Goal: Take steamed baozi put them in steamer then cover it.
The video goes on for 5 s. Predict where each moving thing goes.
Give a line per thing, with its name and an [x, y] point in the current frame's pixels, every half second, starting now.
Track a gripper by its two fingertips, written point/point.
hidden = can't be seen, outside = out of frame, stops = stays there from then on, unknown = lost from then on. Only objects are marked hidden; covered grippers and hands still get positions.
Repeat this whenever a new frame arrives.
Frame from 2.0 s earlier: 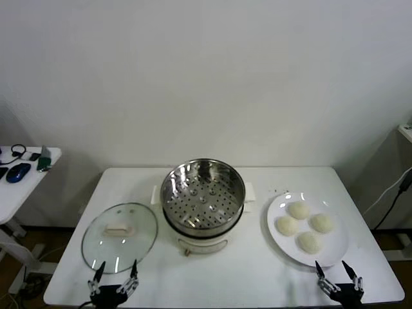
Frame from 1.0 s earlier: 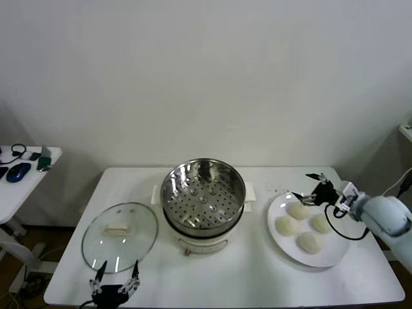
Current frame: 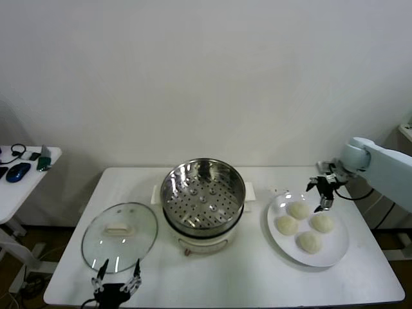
white baozi: [298, 210] [298, 210] [297, 202] [288, 186] [249, 151] [214, 172] [204, 183] stops
robot's right gripper: [302, 195]/[310, 216] [295, 200]/[302, 220] [292, 202]/[297, 218] [278, 165]/[287, 181] [221, 149]/[240, 160] [198, 174]/[218, 179] [190, 181]/[208, 186] [196, 164]/[219, 173] [273, 161]/[289, 182] [291, 203]/[300, 227] [284, 213]/[290, 235]

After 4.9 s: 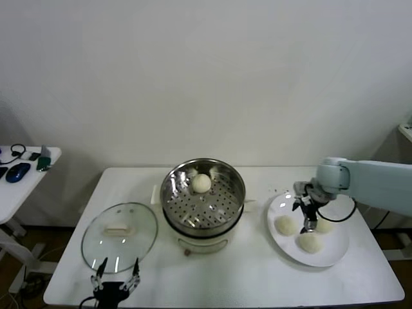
white baozi: [286, 225] [285, 217] [284, 210] [259, 173] [207, 174] [191, 182] [186, 190] [182, 198] stops
robot's left gripper: [110, 259]/[139, 259] [109, 259]/[139, 259] [112, 258]/[141, 258] [115, 252]/[144, 253] [111, 249]/[141, 250] [111, 247]/[140, 248] [111, 248]/[141, 249] [112, 246]/[142, 247] [112, 247]/[142, 248] [111, 250]/[141, 251] [111, 251]/[141, 251]
robot's right gripper: [287, 212]/[293, 235] [278, 215]/[283, 234] [277, 202]/[281, 219] [248, 158]/[253, 176] [190, 168]/[196, 186] [175, 190]/[180, 207] [174, 181]/[182, 204] [247, 169]/[257, 191] [303, 209]/[314, 234] [307, 227]/[316, 253] [302, 230]/[309, 252]

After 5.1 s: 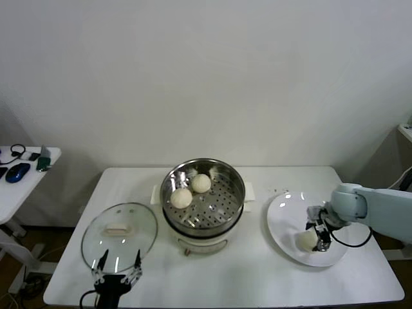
white baozi: [309, 241] [278, 218] [248, 196] [221, 182] [210, 201] [201, 216] stops
white baozi: hidden hidden hidden [323, 223] [323, 223] [323, 223] [323, 223] [323, 223] [322, 221] [318, 211] [314, 202]
robot's right gripper: [301, 231]/[308, 252] [297, 218]/[304, 237] [257, 166]/[269, 184] [200, 186]/[221, 197] [190, 209]/[211, 215] [187, 215]/[210, 220] [207, 188]/[232, 199] [291, 175]/[305, 197] [321, 205]/[331, 228] [318, 213]/[326, 236] [316, 215]/[322, 233]

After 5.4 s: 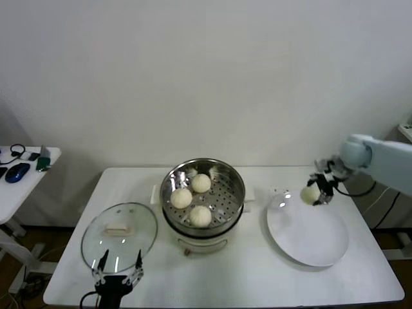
white baozi: [311, 194] [254, 166] [225, 191] [221, 194] stops
robot's left gripper: [111, 251]/[142, 251] [109, 249]/[140, 249] [107, 250]/[138, 250] [107, 251]/[138, 250] [106, 250]/[137, 249] [106, 246]/[137, 245] [107, 237]/[137, 237] [110, 227]/[140, 229] [99, 225]/[129, 231] [96, 225]/[117, 238] [106, 222]/[117, 235]
robot's right gripper: [301, 184]/[306, 202] [246, 161]/[252, 182] [221, 183]/[227, 203] [217, 186]/[222, 206] [214, 177]/[220, 200] [218, 142]/[212, 165] [262, 132]/[245, 148] [309, 153]/[286, 163] [334, 225]/[308, 229] [339, 241]/[312, 242] [339, 249]/[311, 248]

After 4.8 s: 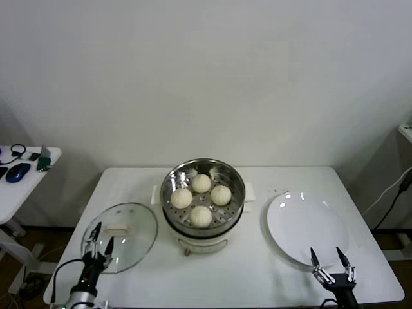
round glass lid: [120, 238] [120, 238] [117, 235] [110, 228] [104, 222] [114, 212] [149, 197] [184, 183] [199, 187] [203, 191] [203, 192]
robot's left gripper: [103, 223]/[117, 237] [110, 217]/[118, 230] [113, 213]/[118, 224] [116, 221]/[117, 223] [109, 213]/[110, 214] [86, 186]/[88, 188] [123, 166]/[124, 167] [172, 163]/[173, 165] [192, 166]/[193, 168] [197, 171]/[198, 172] [198, 173]/[198, 175]

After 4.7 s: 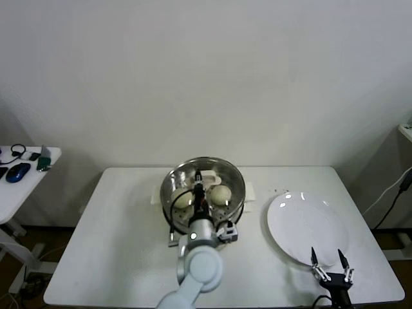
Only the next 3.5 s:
robot's left gripper: [198, 171]/[199, 173] [199, 173]/[199, 175] [201, 175]/[201, 177] [201, 174]/[203, 183] [176, 170]/[191, 189] [124, 182]/[153, 191] [111, 213]/[138, 214] [107, 227]/[133, 227]
robot's right gripper: [341, 249]/[313, 246] [341, 250]/[313, 247] [342, 250]/[314, 247] [342, 249]/[314, 246] [341, 248]/[313, 244] [335, 240]/[307, 238] stops

